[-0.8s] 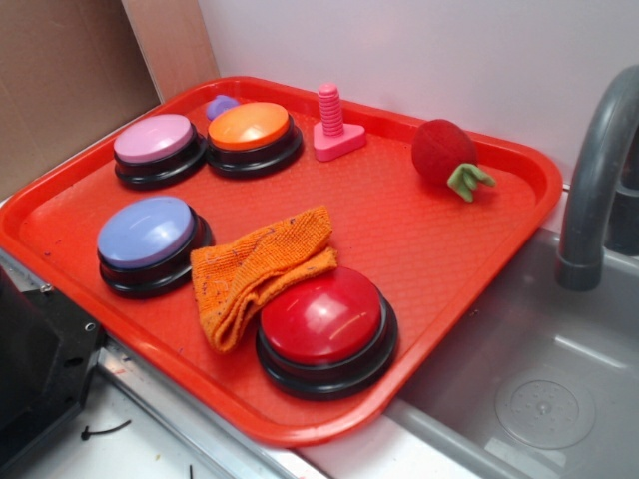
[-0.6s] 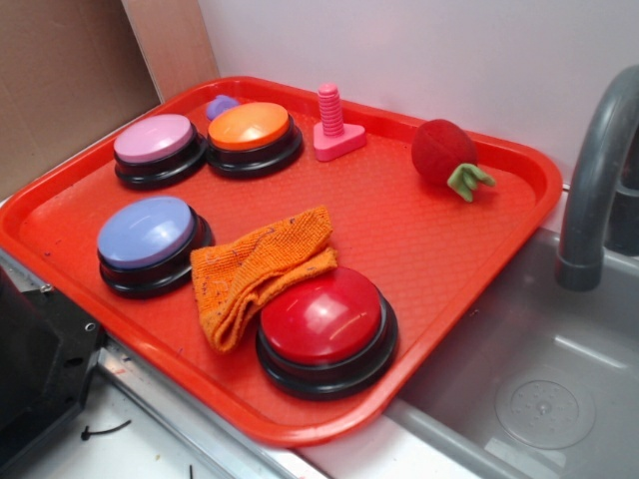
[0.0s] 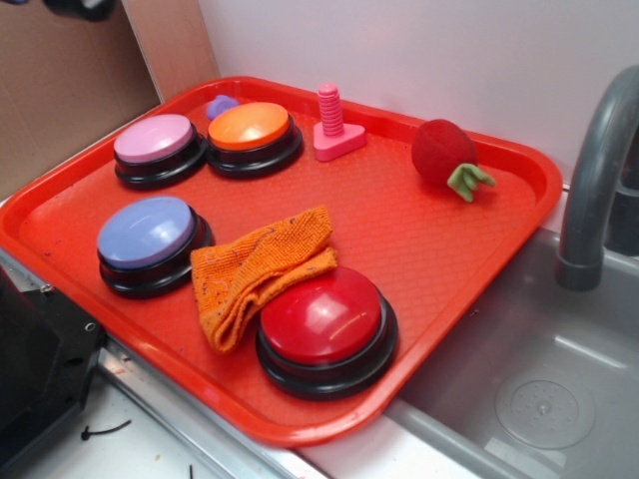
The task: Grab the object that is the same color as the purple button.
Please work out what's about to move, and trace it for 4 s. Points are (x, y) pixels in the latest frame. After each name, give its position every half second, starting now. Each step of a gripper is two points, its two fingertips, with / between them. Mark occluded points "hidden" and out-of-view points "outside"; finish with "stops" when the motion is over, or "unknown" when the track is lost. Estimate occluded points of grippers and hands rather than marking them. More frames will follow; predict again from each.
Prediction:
small purple toy: (223, 110) (223, 110) (223, 110) (223, 110) (209, 116) (205, 118) (203, 115) (209, 42) hidden
robot's right gripper: (32, 4)/(99, 16) (119, 41)/(189, 42) (155, 43)/(221, 39) (166, 74)/(229, 70) (176, 114)/(236, 108) (188, 126)/(233, 121) (190, 120)/(230, 116) (202, 52)/(245, 49) outside

